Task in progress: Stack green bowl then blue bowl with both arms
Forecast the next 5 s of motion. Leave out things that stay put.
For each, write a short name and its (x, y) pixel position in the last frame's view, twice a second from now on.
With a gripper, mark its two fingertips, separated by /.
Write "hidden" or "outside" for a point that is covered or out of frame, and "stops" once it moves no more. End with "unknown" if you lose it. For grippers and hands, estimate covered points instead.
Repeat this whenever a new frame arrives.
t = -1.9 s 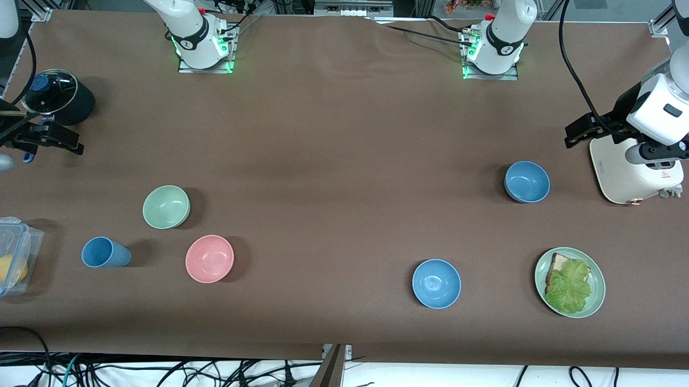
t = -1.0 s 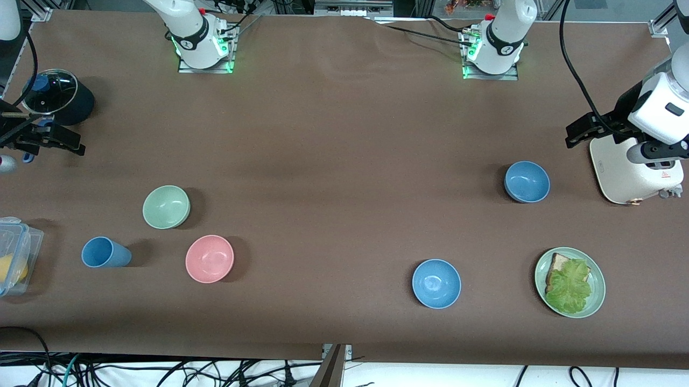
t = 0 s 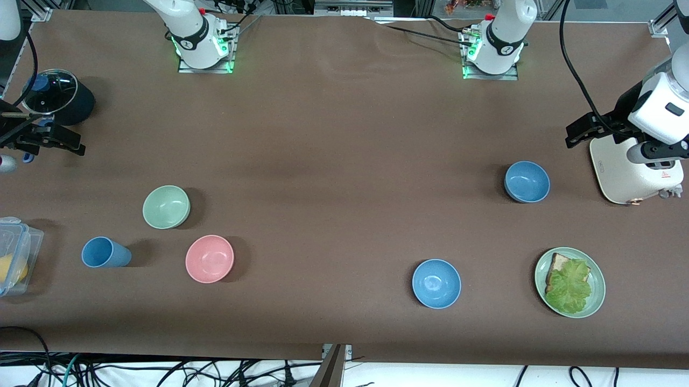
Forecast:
robot's right gripper: (39, 151)/(81, 151) (39, 151)/(81, 151) (39, 151)/(81, 151) (39, 151)/(81, 151) (39, 151)/(81, 151) (39, 151)/(81, 151) (44, 154)/(85, 154) (59, 167)/(95, 170) (92, 195)/(121, 199) (120, 206)/(146, 209) (134, 204)/(158, 206)

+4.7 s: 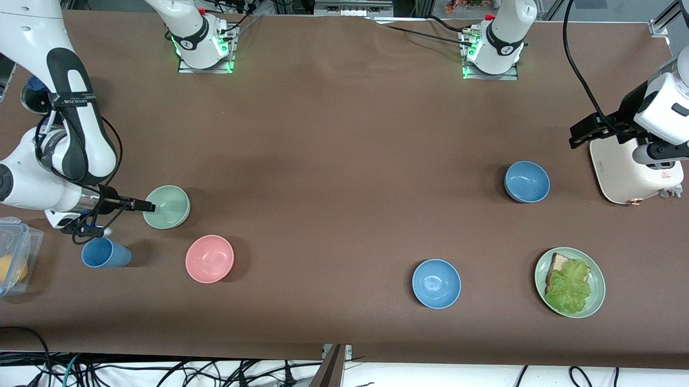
green bowl: (166, 206) (167, 205) (168, 203) (172, 203) (205, 207) (262, 205) (311, 198) (334, 189) (346, 186) stops
robot's left gripper: (573, 144)/(616, 139) (573, 144)/(616, 139) (573, 144)/(616, 139) (572, 144)/(616, 139) (572, 144)/(615, 139) (571, 144)/(615, 139) (573, 144)/(616, 139) (572, 144)/(616, 139) (572, 145)/(615, 140) (576, 151)/(618, 145) (558, 181)/(594, 176)
robot's right gripper: (127, 205)/(153, 208) (137, 202)/(162, 203) (148, 201)/(159, 202) (153, 203)/(155, 203) (186, 209)/(187, 209) (244, 202)/(245, 202) (295, 195)/(296, 195) (319, 184)/(320, 184) (333, 178)/(334, 179) (328, 180)/(340, 185) (302, 186)/(330, 194)

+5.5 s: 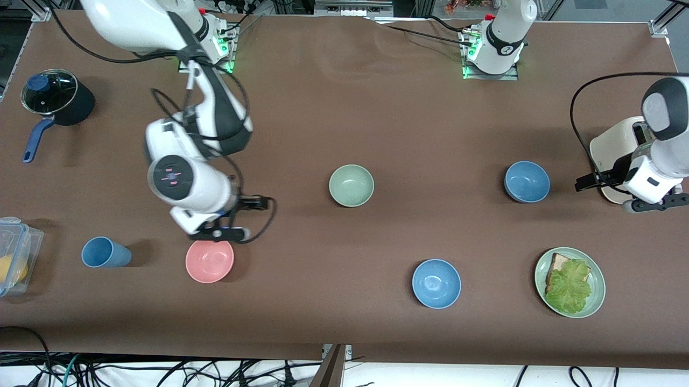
blue bowl: (526, 182) (526, 182) (526, 182) (526, 182) (526, 182) (499, 181) (472, 181) (417, 177) (360, 174) (347, 177) (348, 182)
robot's left gripper: (578, 187)/(610, 183) (550, 183)/(578, 180) (541, 177)/(568, 174) (538, 175)/(559, 172) (538, 175)/(545, 174) (535, 177)/(536, 177) (492, 181)/(494, 181) (412, 174)/(413, 174) (368, 169)/(370, 169) (365, 175)/(366, 175) (369, 179)/(370, 179)
robot's right gripper: (227, 207)/(260, 207) (136, 218)/(173, 214) (72, 192)/(113, 192) (45, 173)/(90, 173) (26, 153)/(71, 154) (28, 145)/(72, 146) stops

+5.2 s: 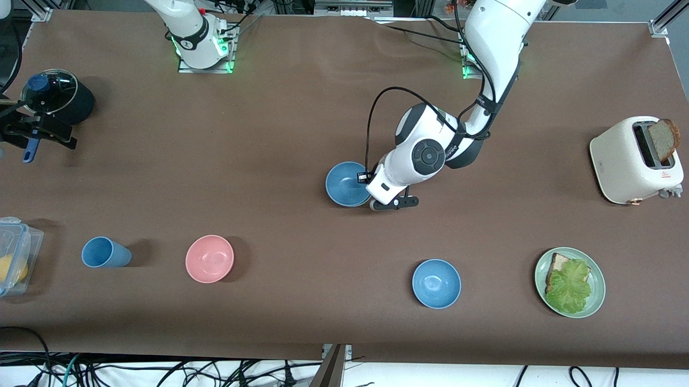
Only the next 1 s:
robot's left gripper: (369, 179)/(371, 179) (368, 175)/(386, 173) (449, 181)/(477, 178)

